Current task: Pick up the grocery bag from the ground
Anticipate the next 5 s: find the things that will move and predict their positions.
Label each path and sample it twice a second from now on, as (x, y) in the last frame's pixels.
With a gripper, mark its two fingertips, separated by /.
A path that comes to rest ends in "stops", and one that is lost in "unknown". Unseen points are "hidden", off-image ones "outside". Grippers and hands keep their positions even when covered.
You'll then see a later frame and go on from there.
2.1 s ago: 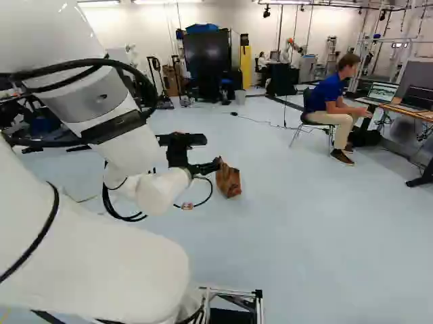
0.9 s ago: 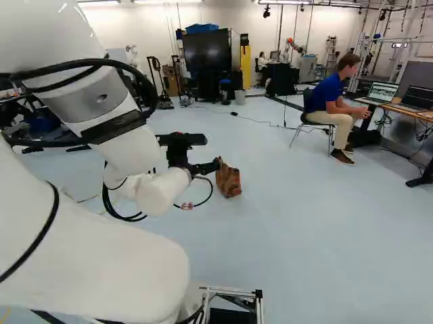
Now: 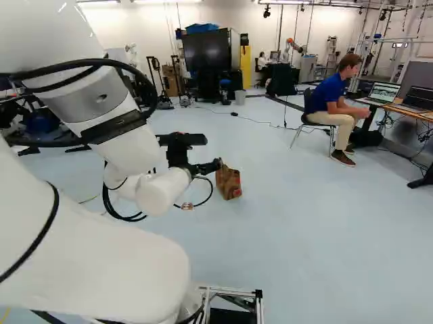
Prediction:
brown paper grocery bag: (228, 182) (227, 184) (225, 189) (222, 196) (217, 204) (211, 214) (207, 225) stops

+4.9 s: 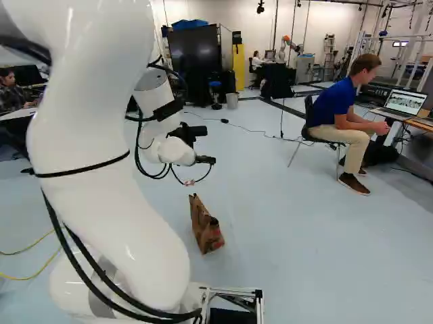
brown paper grocery bag: (206, 227) (206, 227) (206, 227) (206, 227) (206, 227) (206, 227) (206, 227) (206, 227) (207, 227) (207, 226) (204, 219)
robot's right gripper: (188, 165)/(213, 164) (187, 170)/(210, 169) (189, 179)/(210, 178) (191, 188)/(211, 186) (193, 199)/(211, 190) (194, 207)/(212, 198) (196, 214)/(213, 205) (197, 221)/(214, 212) (202, 220)/(210, 215) (205, 217)/(206, 217) (204, 211)/(205, 210)

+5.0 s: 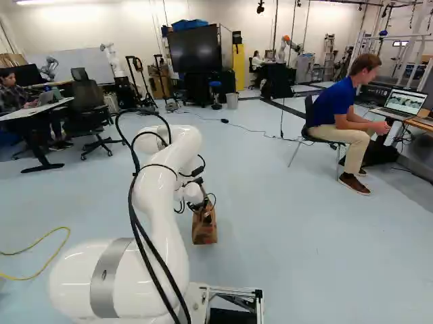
brown paper grocery bag: (204, 219) (205, 213) (203, 205) (202, 197) (201, 188) (199, 180) (199, 177) (200, 175) (200, 171) (201, 166) (201, 163)
robot's right gripper: (204, 211)/(205, 210) (203, 204)/(204, 203) (202, 196)/(203, 196) (201, 188)/(202, 188) (200, 180)/(200, 179) (198, 171)/(199, 170) (198, 169)/(199, 169) (199, 167)/(199, 167) (200, 164)/(201, 163) (201, 160)/(202, 160) (203, 159)/(204, 159)

